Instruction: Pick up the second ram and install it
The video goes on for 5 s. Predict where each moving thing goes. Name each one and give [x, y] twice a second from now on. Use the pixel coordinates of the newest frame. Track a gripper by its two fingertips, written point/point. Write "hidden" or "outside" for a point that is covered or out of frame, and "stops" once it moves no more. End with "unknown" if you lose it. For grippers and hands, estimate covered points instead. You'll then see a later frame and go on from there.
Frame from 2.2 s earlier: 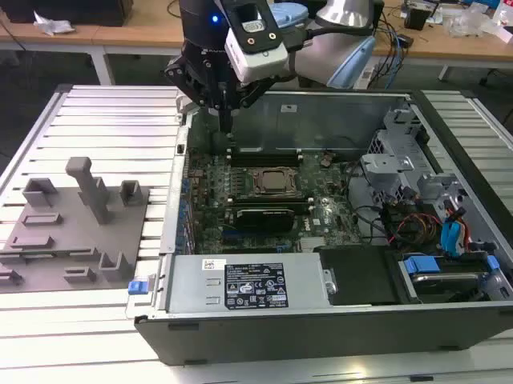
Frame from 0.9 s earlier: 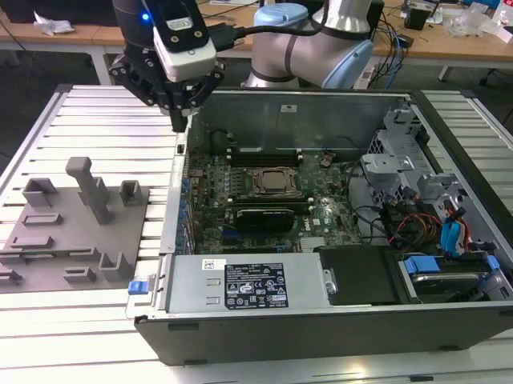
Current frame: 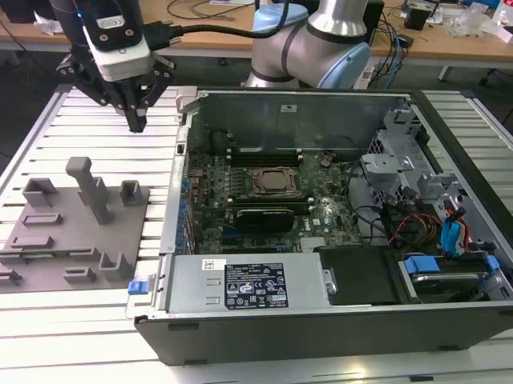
gripper: [132, 134]/[132, 134] [109, 134]/[109, 134] [81, 134]/[80, 134] [61, 134]/[61, 134] [48, 137]/[47, 137] [29, 147]/[28, 147] [18, 156]/[17, 156] [12, 162]/[12, 162] stops

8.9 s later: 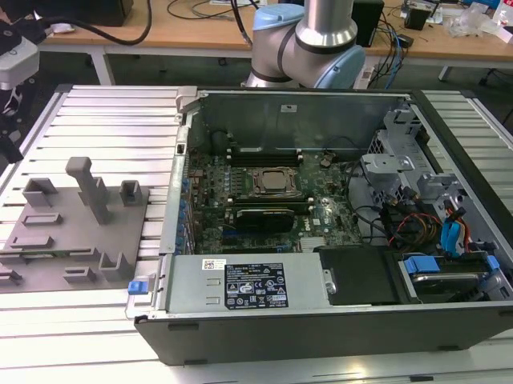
gripper: [6, 164]/[5, 164] [5, 164]/[4, 164] [4, 164]/[4, 164] [4, 164]/[3, 165] [3, 164]/[3, 165] [2, 165]/[2, 165] [2, 165]/[2, 166] [4, 163]/outside [7, 160]/outside [8, 162]/outside [10, 165]/outside

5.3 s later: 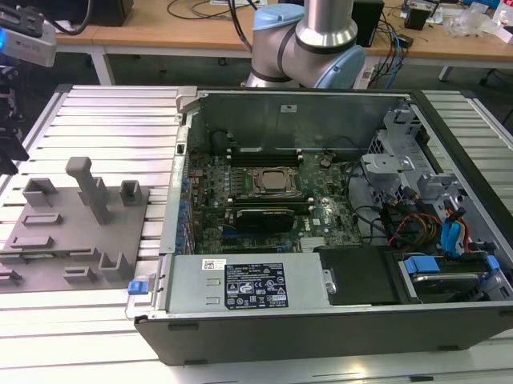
gripper: [11, 166]/[1, 178] [13, 169]/[3, 181] [15, 171]/[5, 183] [16, 172]/[6, 185] [17, 174]/[7, 186] [19, 176]/[9, 188] [20, 178]/[11, 190] [21, 180]/[12, 192] [22, 181]/[13, 193] [24, 183]/[15, 195] [25, 185]/[16, 197]

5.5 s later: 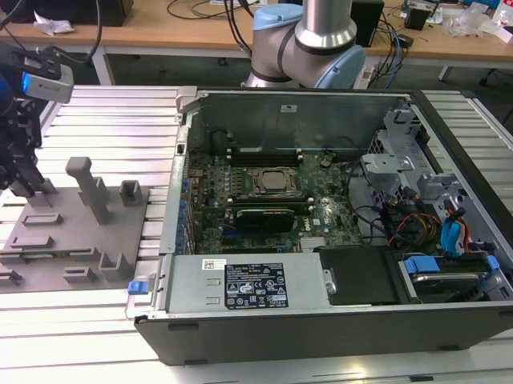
gripper: [27, 188]/[19, 200] [29, 190]/[21, 202] [31, 193]/[23, 205] [33, 196]/[25, 207] [33, 198]/[25, 210] [33, 200]/[26, 212] [34, 201]/[26, 213] [35, 202]/[27, 214] [36, 204]/[28, 216] [36, 209]/[29, 221] [35, 215]/[28, 227]

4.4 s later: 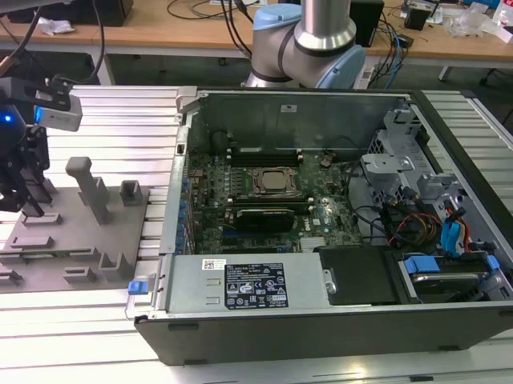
gripper: [36, 208]/[29, 220] [36, 214]/[29, 226] [39, 222]/[33, 234] [43, 227]/[36, 239] [45, 230]/[38, 242] [46, 232]/[40, 244] [47, 235]/[42, 247] [49, 241]/[43, 253] [47, 245]/[42, 257] [43, 249]/[37, 261] [47, 254]/[41, 266]

